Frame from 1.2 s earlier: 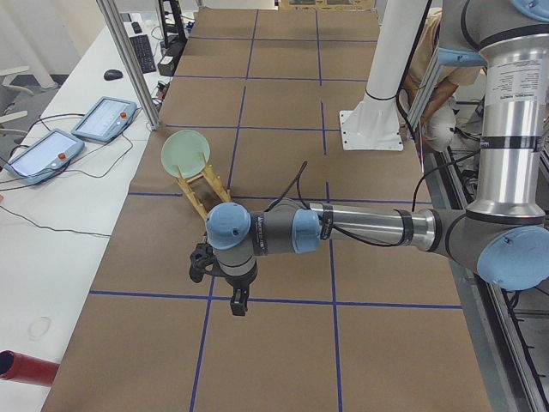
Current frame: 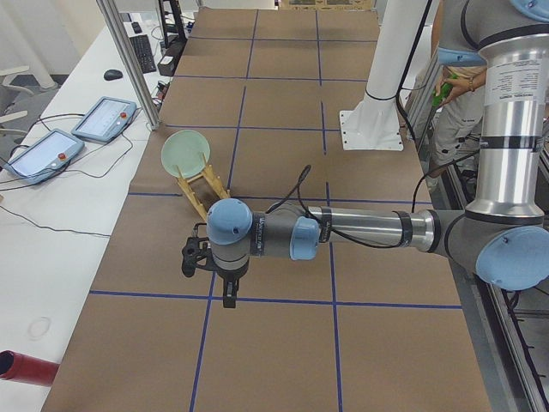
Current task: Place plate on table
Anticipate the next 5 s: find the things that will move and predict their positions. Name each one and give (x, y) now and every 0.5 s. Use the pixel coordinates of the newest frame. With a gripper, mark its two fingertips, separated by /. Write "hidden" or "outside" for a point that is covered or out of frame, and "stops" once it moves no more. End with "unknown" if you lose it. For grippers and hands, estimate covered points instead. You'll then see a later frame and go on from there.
pale green plate: (185, 154) (185, 154) (185, 154) (185, 154) (185, 154) (185, 154) (186, 143) (188, 122) (220, 124) (256, 129) (272, 147)
black robot gripper: (229, 307)/(230, 301) (206, 243)/(207, 237) (193, 192)/(194, 187) (188, 167)/(190, 162) (187, 159)/(189, 154) (186, 151)/(189, 146) (190, 135)/(193, 131) (197, 110)/(198, 107) (220, 109)/(221, 106) (245, 111)/(246, 108) (261, 133)/(262, 129)

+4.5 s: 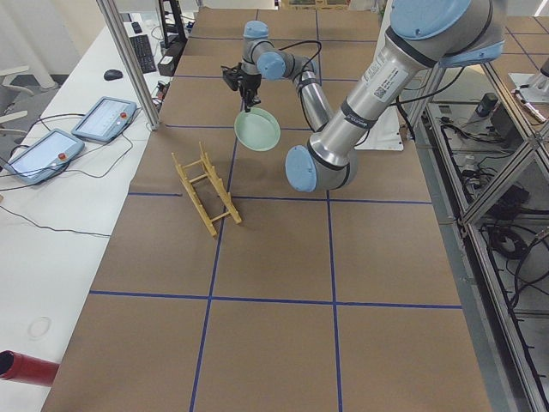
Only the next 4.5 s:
pale green plate: (257, 130) (272, 148) (278, 151) (282, 154) stops
black robot gripper: (246, 112)/(247, 108) (262, 134)/(263, 130) (254, 133)/(255, 129) (244, 130)/(245, 125) (231, 141)/(231, 135) (203, 222)/(205, 216) (225, 278)/(226, 272) (239, 311)/(240, 305) stops

